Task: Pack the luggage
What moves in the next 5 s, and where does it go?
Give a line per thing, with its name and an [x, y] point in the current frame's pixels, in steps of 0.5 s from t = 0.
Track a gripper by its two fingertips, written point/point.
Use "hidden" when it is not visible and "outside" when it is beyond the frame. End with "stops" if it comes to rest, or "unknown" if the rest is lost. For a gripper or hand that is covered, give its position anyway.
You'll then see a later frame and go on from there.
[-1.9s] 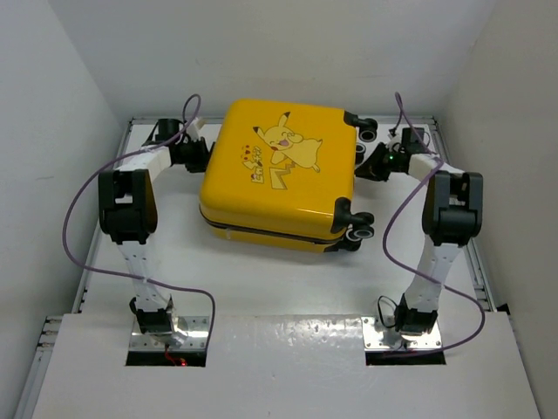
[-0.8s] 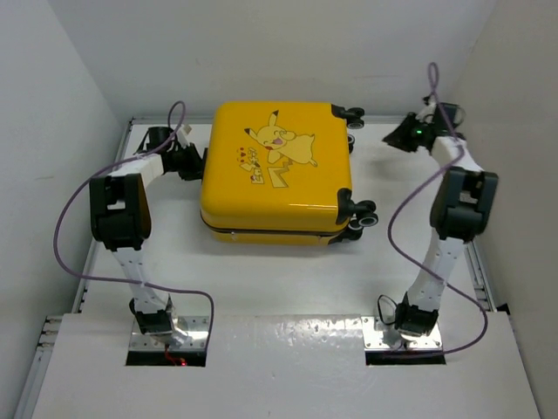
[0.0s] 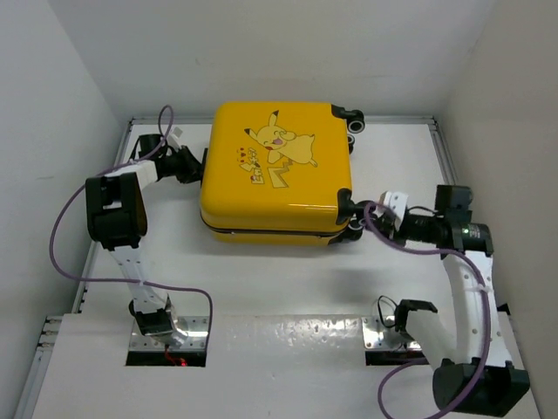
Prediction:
yellow Pikachu suitcase: [278, 173] [278, 173] [275, 167] [262, 157] [261, 155] [261, 155] [261, 155] [261, 155] [261, 155] [261, 154] [261, 142]
robot's left gripper: [208, 175]/[209, 174] [208, 175]/[209, 174] [199, 181]/[200, 180] [182, 186]/[191, 179] [191, 175]/[192, 175] [192, 175]/[192, 175] [192, 175]/[192, 174] [191, 175]/[192, 174] [189, 175]/[190, 174] [190, 175]/[190, 175] [191, 164]/[192, 164]
robot's right gripper: [363, 227]/[363, 227] [323, 274]/[323, 274] [310, 235]/[310, 235] [310, 210]/[310, 210] [331, 195]/[335, 191] [318, 211]/[325, 207] [312, 202]/[319, 200] [314, 197]/[314, 197] [322, 195]/[322, 195] [336, 191]/[336, 191] [340, 173]/[340, 173]

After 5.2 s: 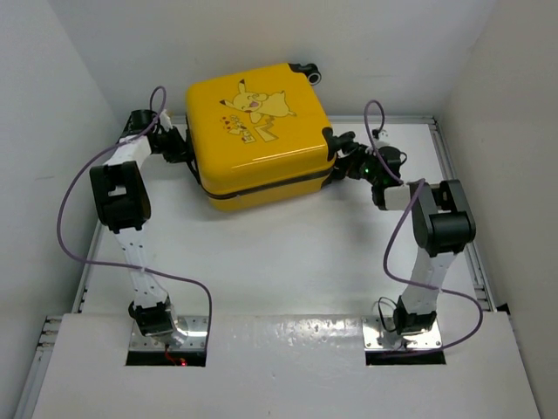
yellow Pikachu suitcase: [262, 136] [259, 134] [257, 132] [251, 141] [238, 154] [240, 153] [248, 142] [248, 142] [248, 142] [242, 145] [232, 151]
robot's left gripper: [192, 158]/[193, 157] [190, 154]/[191, 153] [179, 150]/[193, 145] [158, 150]/[178, 140] [123, 215]/[140, 202] [175, 201]/[188, 189] [148, 146]/[163, 134] [141, 175]/[162, 164] [131, 173]/[153, 162] [126, 176]/[150, 166] [128, 181]/[152, 171]
robot's right gripper: [339, 161]/[339, 161] [326, 138]/[326, 138] [319, 132]/[321, 134] [317, 167]/[319, 169] [279, 218]/[282, 219] [322, 204]/[328, 202] [335, 216]/[343, 214] [352, 162]/[368, 165] [338, 139]/[348, 144] [321, 148]/[324, 151] [314, 190]/[320, 197]

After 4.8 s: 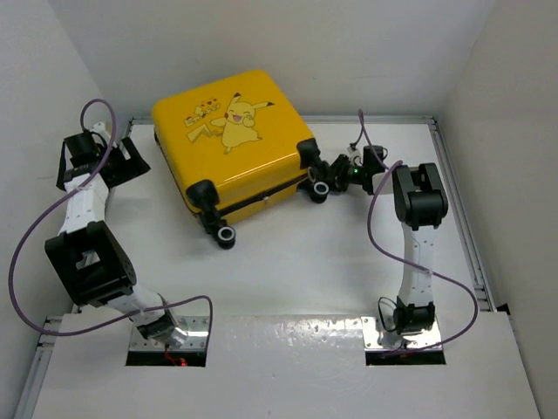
yellow Pikachu suitcase: [234, 150] [229, 153] [228, 153] [226, 153] [230, 154] [229, 154] [226, 152] [223, 151] [220, 147] stops
robot's left gripper: [125, 176]/[148, 166] [121, 181]/[147, 169] [118, 185]/[147, 175] [118, 198]/[149, 190] [126, 202]/[156, 195] [131, 205]/[159, 197] [130, 205]/[158, 197] [127, 204]/[155, 195] [128, 198]/[154, 190] [126, 197]/[152, 188] [124, 195]/[151, 185]
robot's right gripper: [314, 181]/[316, 184] [351, 163]/[364, 169] [302, 184]/[322, 178] [294, 177]/[311, 171] [304, 196]/[318, 189] [310, 201]/[330, 193] [291, 180]/[303, 175] [315, 216]/[328, 213] [301, 208]/[310, 210] [315, 171]/[334, 170] [285, 157]/[306, 147]

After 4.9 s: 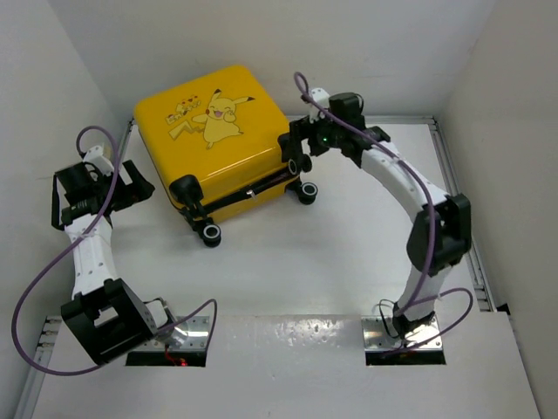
robot's left gripper: [125, 195]/[151, 186] [121, 193]/[148, 184] [125, 195]/[151, 185] [129, 198]/[155, 189] [129, 180]/[150, 174] [129, 180]/[153, 174] [133, 181]/[157, 177] [127, 179]/[152, 175] [125, 180]/[150, 176] [125, 182]/[151, 177] [136, 189]/[160, 187]
robot's right gripper: [287, 152]/[308, 142] [289, 166]/[303, 157] [290, 161]/[303, 152] [292, 165]/[313, 153] [316, 159]/[331, 152] [266, 239]/[280, 228] [259, 225]/[267, 219] [250, 212]/[258, 206] [247, 201]/[252, 197] [249, 198]/[249, 198] [262, 201]/[262, 201]

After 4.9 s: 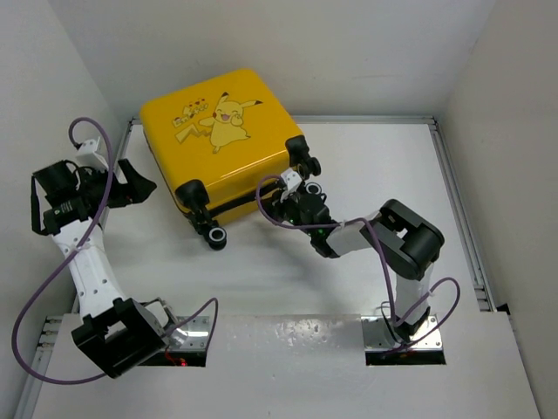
yellow Pikachu suitcase: [225, 150] [225, 150] [225, 150] [225, 150] [224, 149] [219, 146] [217, 138] [216, 137] [216, 137] [216, 137] [217, 145]
robot's left gripper: [131, 186]/[155, 184] [182, 214]/[204, 214] [189, 219]/[209, 210] [196, 211]/[213, 203] [192, 210]/[206, 202] [175, 202]/[188, 195] [166, 188]/[179, 182] [164, 188]/[179, 186] [157, 184]/[181, 185] [161, 177]/[190, 182] [145, 142]/[178, 144]
robot's right gripper: [261, 201]/[261, 201] [258, 199]/[258, 199] [257, 198]/[257, 198] [257, 198]/[257, 198] [265, 197]/[265, 197] [302, 181]/[302, 181] [303, 154]/[303, 154] [292, 130]/[292, 130] [291, 132]/[299, 131] [309, 130]/[319, 132] [290, 180]/[296, 185]

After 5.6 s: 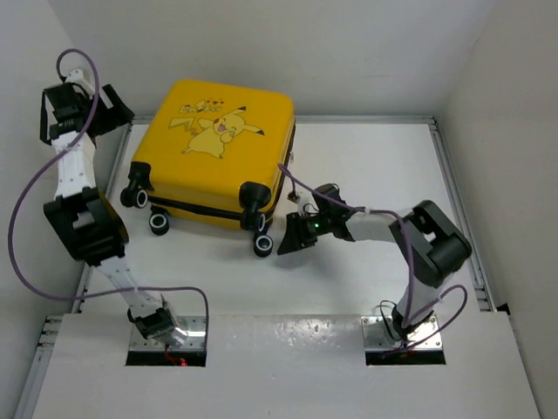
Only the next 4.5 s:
yellow Pikachu suitcase: [218, 161] [240, 165] [243, 160] [232, 153] stops
robot's left gripper: [108, 123]/[132, 113] [172, 127]/[185, 120] [125, 91]/[150, 89] [136, 149]/[161, 168] [168, 188]/[184, 213] [185, 192]/[199, 214] [187, 199]/[203, 217] [188, 201]/[204, 218] stops
robot's right gripper: [279, 252]/[285, 250] [312, 231]/[319, 223] [284, 223]/[289, 213] [223, 221]/[226, 205] [290, 188]/[304, 181] [292, 206]/[305, 199] [280, 200]/[291, 195] [277, 195]/[277, 195] [290, 190]/[290, 190] [291, 190]/[291, 190]

